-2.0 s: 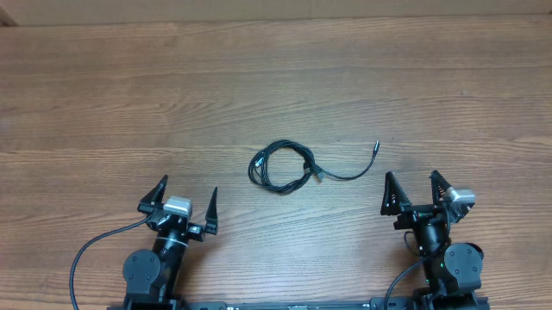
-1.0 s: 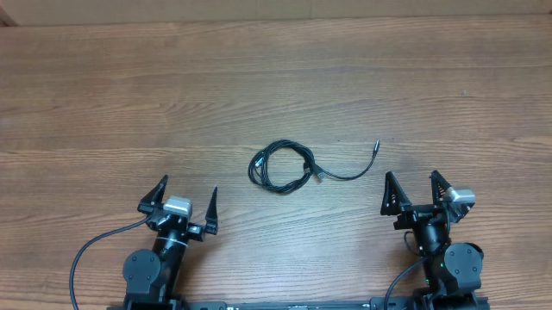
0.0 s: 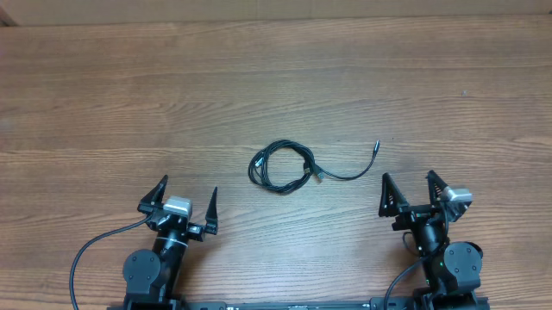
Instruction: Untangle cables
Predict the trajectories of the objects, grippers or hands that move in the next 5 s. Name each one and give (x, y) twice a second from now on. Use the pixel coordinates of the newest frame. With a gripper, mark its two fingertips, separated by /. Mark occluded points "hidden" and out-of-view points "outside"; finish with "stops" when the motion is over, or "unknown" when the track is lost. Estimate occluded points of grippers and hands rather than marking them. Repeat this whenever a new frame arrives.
black cable bundle: (289, 167) (289, 167) (289, 167) (289, 167) (289, 167) (289, 167) (289, 166) (292, 161) (301, 150) (297, 144) (290, 140)
robot's left gripper: (169, 178)/(215, 189) (170, 180)/(215, 189) (163, 156)/(212, 166) (204, 114)/(245, 118) (254, 156)/(266, 154) (260, 164)/(272, 162) (261, 169)/(270, 167) (273, 146)/(273, 146) (284, 140)/(284, 140) (274, 125)/(274, 125) (264, 122)/(265, 122)
robot's right gripper: (385, 173)/(424, 170) (376, 183)/(412, 180) (390, 188)/(429, 188) (386, 160)/(430, 168) (363, 152)/(398, 162) (362, 150)/(397, 161) (362, 150)/(397, 160) (355, 135)/(385, 144) (337, 120)/(356, 131) (303, 134)/(323, 141) (295, 141)/(296, 142)

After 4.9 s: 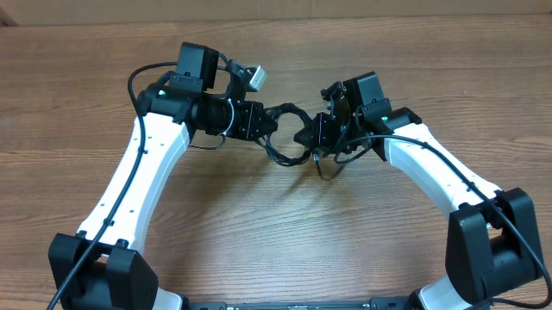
black cable bundle: (293, 139) (278, 141) (280, 124) (285, 142) (289, 147) (288, 129) (283, 121) (280, 126) (276, 130) (272, 131) (268, 133)
robot's left gripper: (274, 126)/(274, 126) (242, 124)/(242, 124) (250, 129)/(250, 129) (269, 120)/(269, 120) (269, 139)/(270, 139) (278, 84)/(278, 84) (270, 89)/(270, 89) (266, 105)/(266, 105) (266, 104)/(266, 104) (263, 103)/(263, 103) (268, 102)/(268, 102)
robot's right gripper: (299, 139)/(300, 139) (290, 148)/(291, 148) (291, 123)/(291, 123) (328, 128)/(330, 130) (324, 130)/(349, 134) (320, 124)/(337, 133) (299, 133)/(323, 135) (311, 142)/(327, 143) (299, 155)/(306, 156) (295, 148)/(301, 149) (282, 151)/(288, 153)

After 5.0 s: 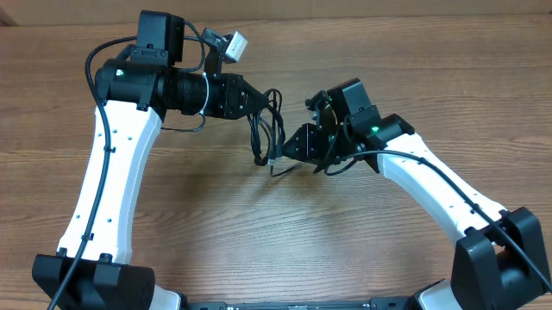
black cable bundle: (268, 133) (280, 126) (277, 126) (274, 135) (282, 145) (291, 142) (296, 142) (301, 144) (299, 147) (300, 148) (302, 150)
robot's left gripper: (268, 102)/(268, 102) (286, 110)/(287, 110) (274, 99)/(275, 99) (266, 98)/(266, 97) (255, 105)/(263, 96) (256, 130)/(266, 125) (283, 126)/(296, 122) (300, 134)/(308, 131) (272, 129)/(280, 127) (293, 141)/(302, 142) (302, 140)/(310, 141)
robot's right gripper: (282, 151)/(288, 153) (265, 137)/(270, 139) (280, 123)/(292, 130) (269, 155)/(282, 141) (273, 144)/(273, 144) (285, 132)/(285, 132) (285, 133)/(285, 133) (286, 135)/(286, 135) stops

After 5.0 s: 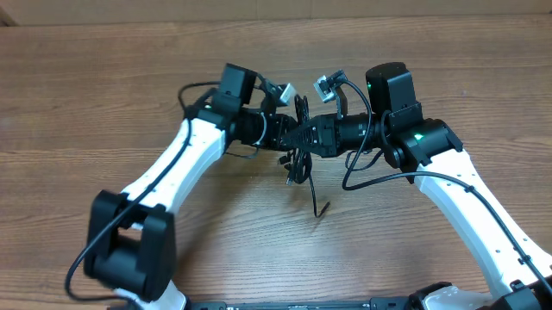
black cable bundle: (302, 150) (293, 137) (286, 133) (280, 145) (282, 143) (278, 145) (299, 171) (283, 158) (278, 146) (278, 147) (271, 152)
robot's left gripper: (302, 140)/(310, 141) (291, 119)/(291, 119) (243, 95)/(243, 95) (220, 107)/(220, 107) (209, 87)/(209, 87) (202, 107)/(204, 108) (225, 116)/(227, 116) (261, 124)/(266, 124) (263, 133)/(274, 131) (281, 128)/(283, 127) (265, 129)/(265, 129)
robot's right gripper: (287, 139)/(287, 139) (295, 144)/(295, 144) (307, 146)/(307, 146) (318, 147)/(320, 147) (328, 141)/(328, 141) (329, 143)/(329, 143) (335, 147)/(335, 147) (311, 129)/(311, 129) (301, 116)/(301, 116) (301, 120)/(301, 120) (313, 133)/(322, 137)

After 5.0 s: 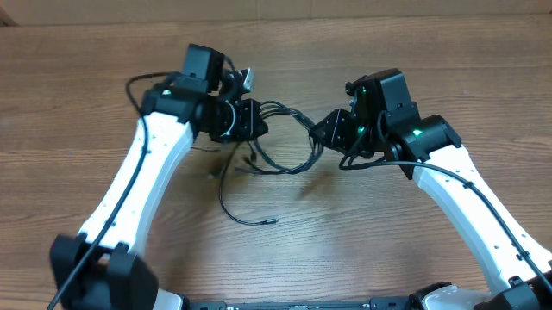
black cable bundle: (271, 152) (268, 167) (266, 183) (258, 157) (251, 145) (266, 140) (277, 141) (272, 141) (266, 145) (241, 145) (230, 136)
robot's left gripper: (265, 129)/(265, 129) (248, 146)/(248, 146) (257, 159)/(257, 159) (228, 142)/(228, 142) (227, 135)/(227, 135) (240, 127)/(240, 127) (266, 127)/(266, 127) (262, 126)/(262, 126) (268, 129)/(268, 129) (214, 132)/(214, 132) (202, 130)/(202, 130)
robot's right gripper: (313, 133)/(322, 137) (299, 129)/(317, 125) (283, 156)/(289, 150) (290, 137)/(290, 137) (379, 110)/(379, 110) (363, 109)/(385, 111) (317, 103)/(341, 108) (288, 92)/(307, 112) (277, 94)/(280, 97) (324, 64)/(324, 64) (420, 92)/(420, 92)

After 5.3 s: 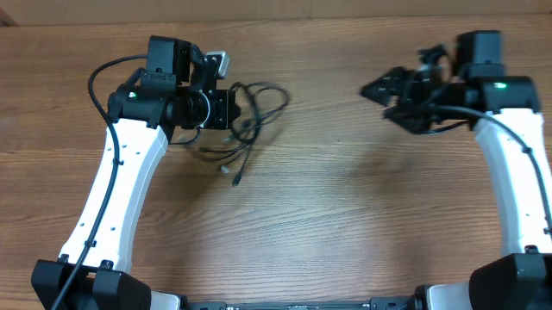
black cable bundle: (246, 125) (267, 120) (263, 122) (261, 118) (259, 124) (266, 122) (268, 118) (255, 117) stops
robot's left gripper: (238, 111)/(238, 111) (258, 106)/(258, 106) (248, 107)/(248, 107) (213, 107)/(214, 107) (204, 102)/(204, 102) (241, 87)/(242, 87) (238, 86)/(238, 86) (220, 84)/(220, 84) (217, 84)/(217, 84) (219, 84)/(219, 84) (221, 100)/(221, 99)
robot's right gripper: (361, 94)/(380, 112) (300, 100)/(322, 115) (288, 119)/(288, 119) (301, 114)/(301, 114) (361, 128)/(366, 130) (315, 117)/(333, 123) (275, 128)/(290, 130) (247, 123)/(268, 131) (239, 130)/(253, 134) (251, 134)/(251, 134) (257, 128)/(257, 128)

